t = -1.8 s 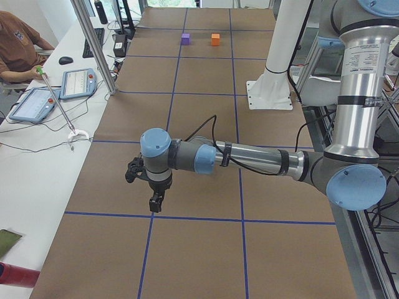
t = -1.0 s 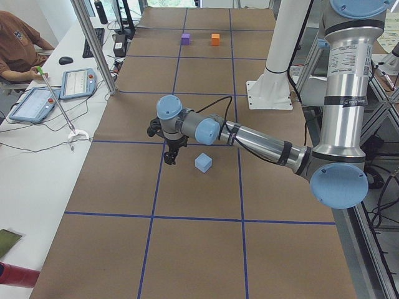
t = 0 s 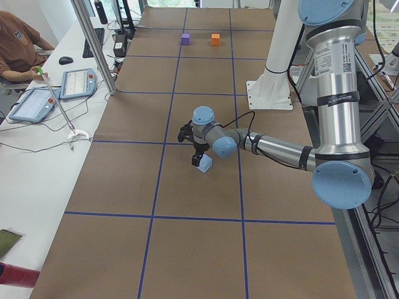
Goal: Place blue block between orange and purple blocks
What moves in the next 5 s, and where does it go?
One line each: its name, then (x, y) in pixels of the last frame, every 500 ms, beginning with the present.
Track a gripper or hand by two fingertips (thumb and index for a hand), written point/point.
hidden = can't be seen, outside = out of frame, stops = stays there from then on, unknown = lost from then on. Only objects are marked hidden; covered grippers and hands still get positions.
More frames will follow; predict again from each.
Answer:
light blue block: (203, 163) (203, 160) (203, 158) (203, 156) (190, 120) (186, 96) (185, 86) (187, 88) (189, 90) hidden hidden
hand on the right: outside outside outside outside outside outside outside outside (51, 52)/(54, 52) (66, 31)/(71, 32) (87, 29)/(92, 28)
robot's left gripper: (197, 165)/(205, 151) (201, 168)/(209, 155) (202, 170)/(210, 157) (204, 161)/(208, 152) (193, 127)/(196, 119) (188, 95)/(189, 89) (188, 90)/(188, 84) (192, 93)/(192, 87) (191, 90)/(191, 80) (182, 86)/(182, 74) (173, 115)/(176, 101)
robot's right gripper: (196, 5)/(194, 1) (196, 5)/(194, 1) (196, 5)/(194, 1) (195, 5)/(194, 1) (194, 5)/(192, 0) (193, 7)/(191, 2) (193, 7)/(191, 2) (192, 6)/(190, 1) (188, 2)/outside (187, 5)/(186, 1) (192, 39)/(192, 32)

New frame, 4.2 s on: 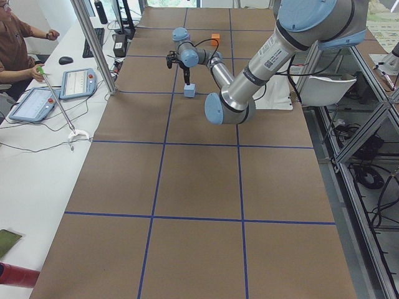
light blue block: (190, 90) hidden hidden (190, 90) (190, 90) (190, 90) (190, 90) (189, 67) (191, 44) (197, 27) (201, 29)
hand on the right: (55, 32)/(59, 34) (75, 30)/(80, 30) (94, 28)/(100, 27) stops
robot's left gripper: (188, 85)/(188, 74) (178, 96)/(179, 83) (169, 129)/(173, 115) (165, 152)/(172, 138) (165, 159)/(172, 144) (166, 163)/(173, 148) (166, 165)/(173, 150) (166, 165)/(173, 149) (166, 163)/(173, 148) stops
robot's right gripper: (187, 0)/outside (188, 16)/(188, 12) (194, 54)/(195, 47) (196, 80)/(197, 72) (194, 91)/(195, 82) (192, 93)/(193, 84) (191, 94)/(192, 87) (190, 81)/(191, 76) (192, 43)/(193, 39) (198, 28)/(198, 23) (201, 30)/(201, 27)

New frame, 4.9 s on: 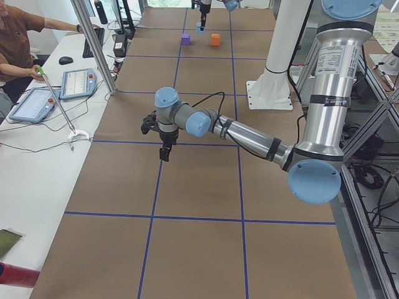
light blue block: (201, 29) (200, 33) (199, 37) (199, 39) stops
robot's left gripper: (166, 161)/(174, 146) (166, 161)/(174, 146) (166, 160)/(174, 146) (166, 161)/(174, 146) (166, 161)/(174, 146) (165, 159)/(173, 144) (161, 175)/(171, 159) (169, 214)/(178, 193) (169, 231)/(177, 209) (168, 227)/(176, 205) (168, 227)/(177, 205)
robot's right gripper: (201, 30)/(201, 26) (200, 34)/(200, 30) (199, 38)/(199, 34) (201, 40)/(201, 37) (201, 40)/(201, 35) (198, 35)/(198, 29) (196, 16)/(194, 11) (203, 6)/(201, 1) (204, 5)/(203, 0) stops

